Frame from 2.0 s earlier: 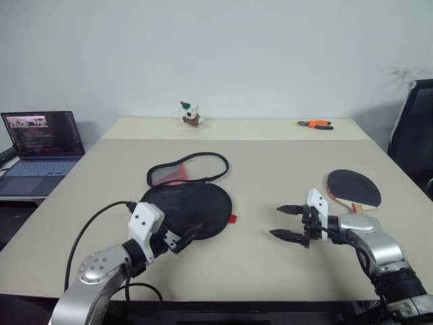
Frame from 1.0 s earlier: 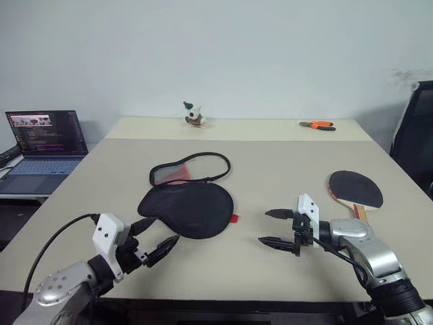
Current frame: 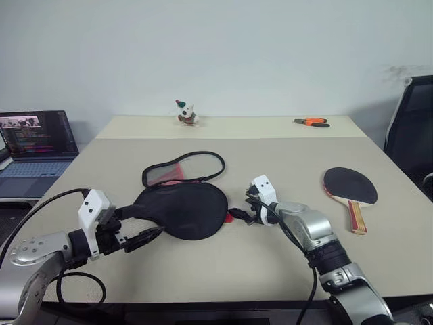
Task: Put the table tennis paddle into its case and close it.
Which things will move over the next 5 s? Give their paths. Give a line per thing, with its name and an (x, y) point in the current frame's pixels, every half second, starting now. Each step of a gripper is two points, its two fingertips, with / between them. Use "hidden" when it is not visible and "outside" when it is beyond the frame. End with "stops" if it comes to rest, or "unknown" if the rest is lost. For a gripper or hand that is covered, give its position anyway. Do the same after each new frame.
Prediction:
black and red paddle case: (182, 198) (170, 201) (174, 200) (172, 201) (175, 200) (185, 198) (207, 194) (224, 190) (214, 194) stops
table tennis paddle: (351, 193) (342, 190) (347, 192) (345, 192) (348, 192) (357, 195) (357, 194) (351, 193) (344, 191) stops
left gripper: (145, 207)/(164, 227) (150, 213)/(166, 238) (149, 230)/(164, 253) (140, 221)/(158, 237) (143, 225)/(162, 236) (158, 215)/(174, 221) (198, 209)/(211, 214) (231, 198)/(242, 207) (205, 238)/(218, 261) (186, 225)/(197, 248) (173, 203)/(185, 227)
right gripper: (245, 200)/(228, 211) (222, 209)/(205, 221) (239, 205)/(229, 225) (254, 196)/(249, 222) (256, 194)/(250, 221) (258, 194)/(251, 219) (271, 190)/(262, 213) (281, 186)/(273, 211) (283, 188)/(272, 210) (267, 204)/(256, 216) (245, 221)/(237, 225)

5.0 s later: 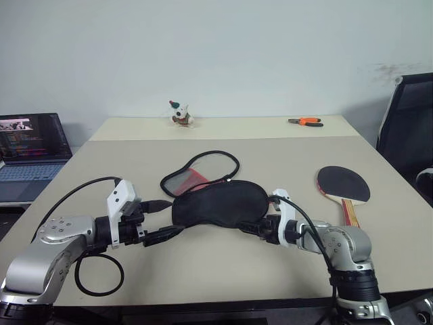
black and red paddle case: (214, 192) (216, 191) (228, 198) (235, 199) (231, 198) (230, 199) (229, 199) (229, 199) (231, 198) (238, 194) (246, 191)
left gripper: (173, 203)/(185, 227) (172, 200)/(185, 223) (171, 196)/(185, 219) (179, 201)/(190, 227) (179, 198)/(190, 223) (179, 194)/(191, 218) (179, 190)/(191, 213) (181, 188)/(192, 211) (181, 188)/(192, 211) (180, 186)/(192, 209) (184, 179)/(195, 203)
right gripper: (245, 221)/(237, 225) (236, 209)/(233, 213) (263, 205)/(261, 209) (275, 188)/(274, 191) (271, 196)/(270, 199) (270, 210)/(268, 213) (269, 225)/(267, 227) (258, 215)/(251, 219) (248, 213)/(246, 216) (272, 200)/(271, 203) (283, 197)/(282, 200)

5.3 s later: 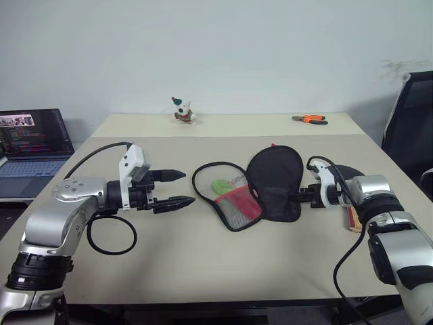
table tennis paddle: (349, 190) (349, 190) (348, 190) (347, 190) (346, 190) (338, 187) (301, 174) (275, 173) (274, 178) stops
left gripper: (186, 175)/(196, 199) (190, 176)/(199, 200) (196, 179)/(205, 204) (202, 180)/(210, 206) (201, 180)/(210, 206) (198, 181)/(207, 206) (189, 182)/(199, 207) (183, 184)/(194, 208) (180, 185)/(193, 207) (176, 186)/(190, 204) (173, 187)/(187, 202)
right gripper: (289, 196)/(288, 198) (299, 189)/(298, 192) (319, 182)/(315, 190) (345, 190)/(329, 198) (352, 202)/(334, 207) (345, 200)/(333, 202) (311, 189)/(301, 191) (286, 189)/(276, 190) (284, 192)/(273, 196) (285, 191)/(271, 200) (285, 190)/(269, 204)

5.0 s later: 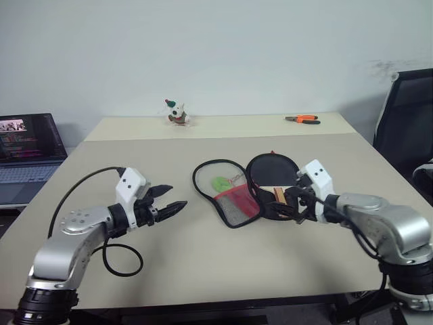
black and red paddle case: (248, 190) (252, 189) (255, 188) (270, 182) (278, 182) (280, 185) (279, 185) (273, 185) (263, 186) (243, 200) (237, 235)
table tennis paddle: (275, 178) (280, 178) (282, 179) (284, 179) (281, 179) (281, 178) (281, 179) (274, 179) (264, 181) (244, 194) (237, 225)
green zipper charm: (223, 184) (226, 184) (228, 183) (231, 185) (229, 185) (229, 184) (229, 184) (224, 185) (218, 186) (202, 197) (185, 213)
left gripper: (173, 187)/(187, 202) (188, 198)/(192, 202) (209, 193)/(211, 196) (244, 173)/(246, 176) (243, 165)/(246, 168) (206, 173)/(208, 175) (186, 177)/(187, 179) (183, 177)/(184, 179) (177, 196)/(178, 198) (176, 224)/(177, 227) (178, 238)/(179, 240)
right gripper: (285, 190)/(269, 204) (285, 174)/(273, 191) (287, 178)/(275, 195) (305, 174)/(290, 189) (319, 170)/(302, 181) (316, 180)/(297, 187) (308, 188)/(290, 193) (292, 191)/(283, 194) (272, 194)/(269, 197) (250, 209)/(247, 213) (248, 246)/(247, 249)

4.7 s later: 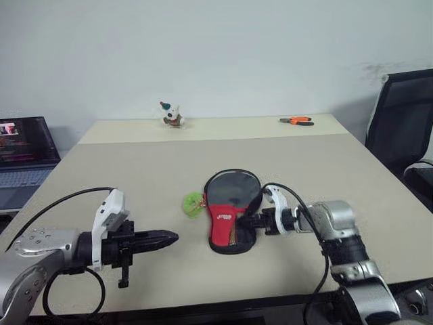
black and red paddle case: (232, 210) (237, 236) (238, 239) (239, 243) stops
table tennis paddle: (233, 202) (237, 226) (238, 230) (239, 233) stops
green zipper charm: (194, 204) (185, 213) (185, 213) (185, 213) (186, 213) (188, 212) (189, 211) (191, 209) (194, 206) (196, 192) (212, 179)
left gripper: (178, 235)/(179, 238) (179, 236)/(180, 238) (182, 234)/(182, 237) (182, 237)/(182, 240) (181, 231)/(184, 235) (179, 217)/(189, 224) (178, 203)/(194, 214) (185, 209)/(198, 217) (191, 211)/(194, 213) (194, 196)/(196, 198) (210, 181)/(212, 183)
right gripper: (239, 219)/(237, 222) (250, 247)/(249, 250) (252, 251)/(251, 254) (260, 258)/(259, 261) (267, 257)/(264, 262) (253, 239)/(247, 253) (240, 221)/(230, 244) (237, 214)/(225, 238) (233, 211)/(221, 235) (235, 222)/(222, 245) (242, 223)/(229, 246)

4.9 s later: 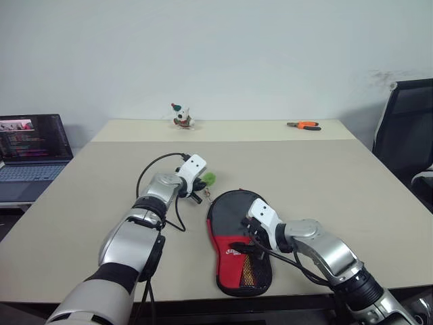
black and red paddle case: (240, 242) (244, 243) (248, 244) (250, 244) (252, 244) (248, 244) (247, 244) (246, 244) (245, 244) (244, 244) (250, 244)
table tennis paddle: (240, 232) (244, 233) (248, 234) (250, 234) (252, 234) (248, 234) (247, 234) (246, 234) (245, 234) (244, 234) (250, 234)
green zipper charm: (207, 180) (234, 177) (261, 174) (283, 176) (294, 187) (280, 195) (280, 196) (278, 194) (275, 194) (272, 194) (290, 209)
left gripper: (204, 182)/(206, 184) (231, 178)/(233, 180) (257, 173)/(259, 176) (279, 174)/(281, 177) (288, 184)/(290, 188) (262, 179)/(269, 190) (231, 168)/(239, 177) (231, 196)/(238, 208) (241, 213)/(247, 227) (243, 218)/(248, 233) (249, 219)/(253, 234)
right gripper: (241, 223)/(229, 245) (245, 225)/(232, 247) (248, 227)/(235, 249) (250, 228)/(237, 251) (251, 228)/(238, 251) (247, 228)/(235, 250) (249, 228)/(237, 250) (275, 200)/(265, 225) (285, 187)/(279, 206) (278, 194)/(275, 201) (295, 212)/(293, 216)

